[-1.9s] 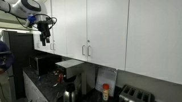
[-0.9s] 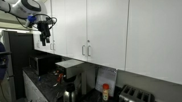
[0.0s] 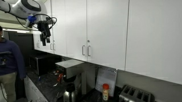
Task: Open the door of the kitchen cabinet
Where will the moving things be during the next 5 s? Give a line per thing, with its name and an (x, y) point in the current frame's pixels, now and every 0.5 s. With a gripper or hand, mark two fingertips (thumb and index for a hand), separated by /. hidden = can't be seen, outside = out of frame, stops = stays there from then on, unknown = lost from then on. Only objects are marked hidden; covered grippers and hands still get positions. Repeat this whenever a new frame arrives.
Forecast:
person's hand: (21, 78)/(22, 80) (9, 81)/(10, 83) (14, 78)/(14, 80) (17, 76)/(18, 77) (17, 75)/(18, 77) (15, 75)/(16, 77) (14, 75)/(15, 76) (14, 75)/(15, 77) stops
gripper: (49, 43)/(45, 46) (61, 40)/(56, 44) (69, 42)/(65, 47) (69, 42)/(65, 47) (71, 41)/(68, 45) (75, 42)/(72, 47) (79, 46)/(77, 51) (80, 47)/(78, 52) (81, 44)/(79, 48) (81, 43)/(79, 47) (82, 46)/(80, 50)

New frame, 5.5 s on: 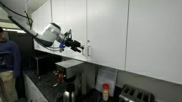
gripper: (83, 49)/(80, 52) (85, 50)/(82, 53) (89, 50)/(85, 54) (91, 50)/(88, 53) (92, 50)/(88, 53) (91, 49)/(88, 53) (90, 47)/(88, 52) (88, 46)/(88, 51) (87, 46)/(87, 51) (85, 45)/(85, 50) (84, 43)/(84, 49)

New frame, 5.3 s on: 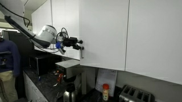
white cabinet door with lock: (103, 34) (103, 35) (102, 35) (101, 35) (101, 35) stops
gripper: (83, 43)/(83, 49) (81, 44)/(82, 49) (79, 44)/(81, 49) (78, 44)/(80, 50) (77, 45)/(79, 50) (73, 46)/(76, 50) (69, 41)/(75, 47) (67, 43)/(70, 47) (62, 46)/(63, 48) (66, 43)/(68, 47) (69, 42)/(71, 47)

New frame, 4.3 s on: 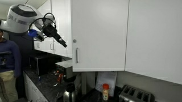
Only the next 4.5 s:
person's hand: (15, 77)/(16, 79) (15, 77)/(15, 79) (14, 77)/(15, 79) (14, 77)/(16, 79) (17, 76)/(19, 78) (21, 75)/(23, 77) (28, 74)/(34, 73) (31, 75)/(37, 74) outside outside
gripper: (65, 44)/(66, 47) (68, 43)/(70, 47) (70, 40)/(73, 46) (71, 39)/(74, 46) (69, 39)/(74, 46) (68, 38)/(74, 46) (66, 38)/(74, 46) (66, 38)/(74, 46) (63, 43)/(67, 48) (62, 47)/(63, 49)

